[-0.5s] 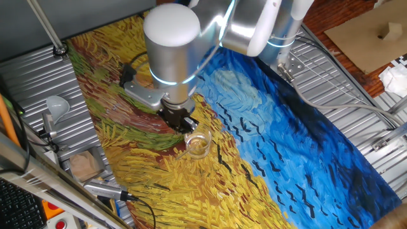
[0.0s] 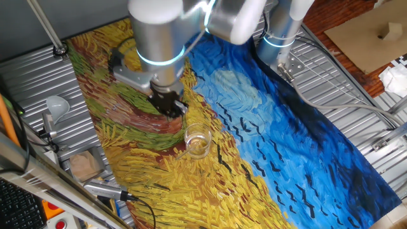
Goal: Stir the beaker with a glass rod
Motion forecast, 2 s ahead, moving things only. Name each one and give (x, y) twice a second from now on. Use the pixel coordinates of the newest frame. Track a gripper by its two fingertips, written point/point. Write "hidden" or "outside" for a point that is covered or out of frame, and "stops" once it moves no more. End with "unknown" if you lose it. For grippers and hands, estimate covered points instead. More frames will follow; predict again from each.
gripper: (169, 118)/(169, 118) (165, 114)/(165, 114) (166, 114)/(166, 114) (156, 99)/(156, 99) (153, 88)/(153, 88)

